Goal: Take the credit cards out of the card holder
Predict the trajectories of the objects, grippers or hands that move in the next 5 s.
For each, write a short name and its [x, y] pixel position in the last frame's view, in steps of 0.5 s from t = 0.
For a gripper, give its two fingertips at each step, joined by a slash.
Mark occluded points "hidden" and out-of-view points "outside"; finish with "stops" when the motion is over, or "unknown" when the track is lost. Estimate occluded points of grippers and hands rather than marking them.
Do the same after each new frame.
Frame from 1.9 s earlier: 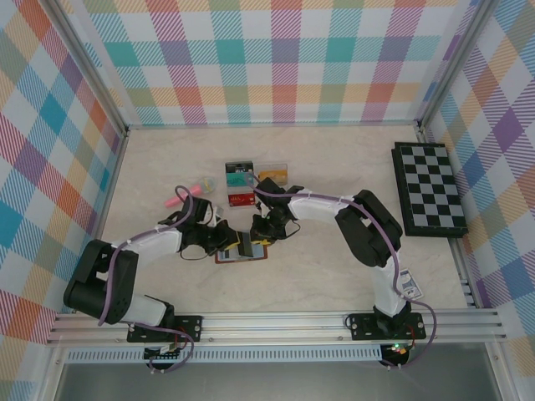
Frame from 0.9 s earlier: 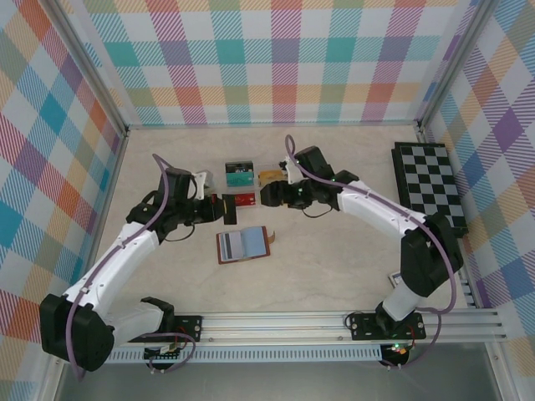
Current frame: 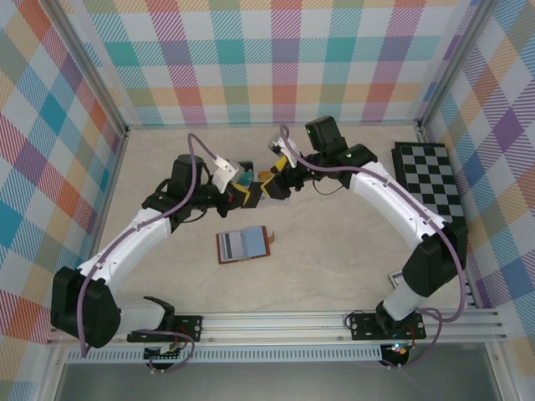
black credit card: [252, 195] [259, 200] [261, 198] [259, 187] [256, 181] [253, 166] [246, 163] [242, 166] stops
robot's left gripper: [251, 193]/[251, 193] [258, 198]/[258, 198] [257, 193]/[260, 201] [256, 190]/[258, 196] [253, 189]/[253, 189] [247, 169]/[247, 169] [244, 162]/[244, 162] [239, 165]/[239, 165] [236, 164]/[236, 164] stops
robot's right gripper: [264, 187]/[274, 170] [266, 196]/[268, 181] [265, 193]/[265, 193] [266, 182]/[266, 182] [268, 182]/[268, 176] [290, 178]/[303, 161] [309, 180]/[334, 171] [314, 185]/[340, 179] stops

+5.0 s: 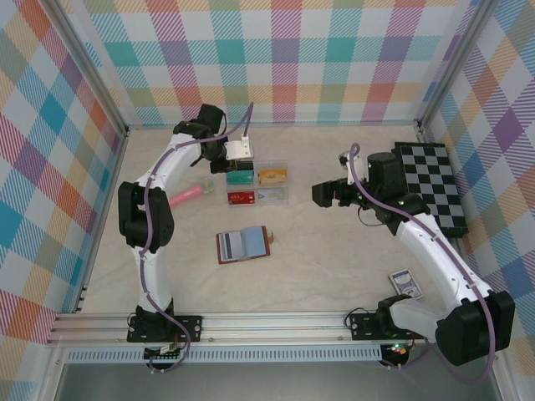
robot's left gripper: [237, 160]/[237, 164] [236, 154]/[237, 162] [230, 142]/[236, 152] [196, 179]/[220, 182] [195, 220]/[218, 213] [215, 236]/[224, 230] [225, 238]/[229, 235] stops
robot's right gripper: [314, 188]/[339, 180] [314, 188]/[339, 181] [304, 191]/[328, 189] [256, 217]/[277, 214] [240, 231]/[252, 230] [242, 233]/[248, 234] [241, 235]/[245, 236] [241, 238]/[245, 238] [243, 238]/[243, 238] [248, 237]/[248, 237] [246, 236]/[251, 237]

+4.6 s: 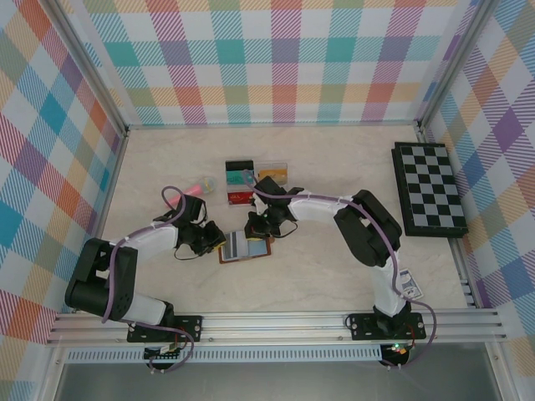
white card with black stripe: [238, 244] [238, 244] [238, 244] [242, 243] [259, 231] [260, 201] [256, 195] [256, 191] [260, 183] [274, 174] [276, 174]
robot's left gripper: [224, 241]/[227, 239] [230, 239]/[231, 238] [232, 242]/[232, 242] [232, 242]/[232, 242] [227, 240]/[235, 236] [237, 212]/[249, 202] [254, 190]/[256, 187] [256, 183]/[256, 183] [252, 180]/[254, 176] [210, 205]/[233, 194] [191, 213]/[219, 205]
robot's right gripper: [248, 237]/[249, 237] [246, 236]/[251, 237] [245, 238]/[250, 239] [250, 237]/[251, 237] [264, 227]/[264, 227] [268, 195]/[268, 195] [264, 190]/[264, 190] [262, 184]/[264, 187] [261, 186]/[261, 186] [280, 175]/[280, 175] [286, 173]/[286, 173]

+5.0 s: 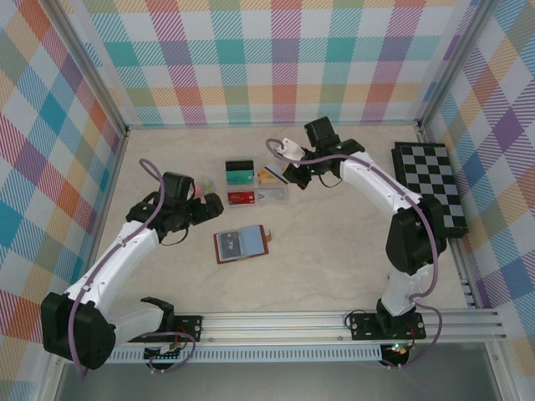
white card with black stripe: [276, 174] [273, 177] [273, 190] [273, 191] [273, 195] [273, 196] [273, 196] [273, 196] [273, 196] hidden hidden
robot's left gripper: [191, 213]/[219, 205] [191, 216]/[219, 209] [193, 219]/[221, 212] [194, 221]/[222, 214] [195, 222]/[223, 215] [195, 225]/[222, 218] [201, 243]/[226, 234] [209, 247]/[230, 235] [219, 245]/[229, 238] [222, 246]/[231, 241] [225, 245]/[233, 239]
robot's right gripper: [286, 173]/[286, 173] [280, 176]/[280, 176] [279, 187]/[279, 187] [282, 189]/[282, 188] [276, 188]/[276, 184] [272, 178]/[275, 168] [268, 193]/[289, 182] [261, 211]/[286, 208] [240, 225]/[259, 224] [242, 231]/[260, 231] [242, 232]/[260, 232]

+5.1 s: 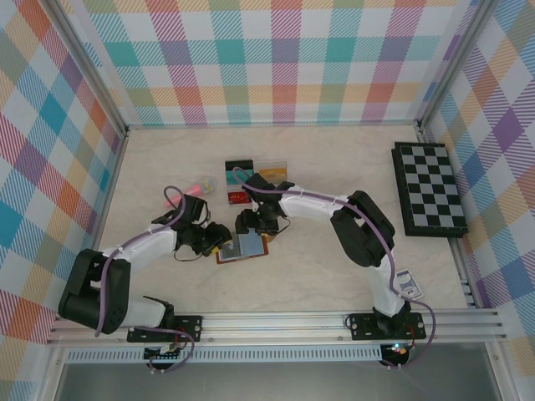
black VIP card: [230, 245] [230, 245] [230, 245] [233, 244] [233, 244] [233, 245] [237, 246] stops
robot's left gripper: [223, 243]/[232, 238] [222, 237]/[230, 234] [222, 242]/[229, 238] [226, 241]/[232, 239] [230, 236]/[231, 236] [226, 237]/[227, 237] [239, 237]/[248, 232] [225, 232]/[233, 227] [228, 243]/[233, 239] stops
robot's right gripper: [242, 232]/[260, 232] [242, 232]/[259, 232] [242, 232]/[259, 232] [242, 233]/[257, 233] [242, 233]/[257, 233] [249, 227]/[264, 228] [256, 223]/[271, 225] [247, 225]/[259, 225] [243, 235]/[249, 235] [246, 239]/[252, 239] [245, 240]/[251, 240]

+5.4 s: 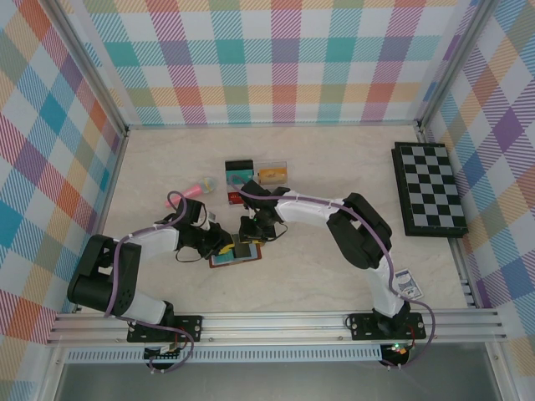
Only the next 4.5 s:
black VIP card: [241, 246] [238, 245] [225, 233] [251, 207] [264, 190] [263, 181] [263, 170] [261, 172] [248, 175] [250, 160]
robot's left gripper: [234, 244]/[235, 242] [232, 242]/[232, 242] [221, 227]/[221, 227] [246, 204]/[246, 204] [257, 190]/[257, 190] [254, 185]/[258, 181] [258, 181]/[258, 180] [255, 180]/[255, 180] [245, 181]/[245, 181] [240, 158]/[240, 158]
robot's right gripper: [245, 240]/[251, 240] [246, 239]/[252, 239] [243, 217]/[254, 218] [258, 193]/[267, 198] [265, 185]/[266, 186] [266, 176]/[266, 176] [266, 166]/[266, 166] [269, 171]/[275, 180] [292, 175]/[312, 185] [308, 181]/[330, 191]

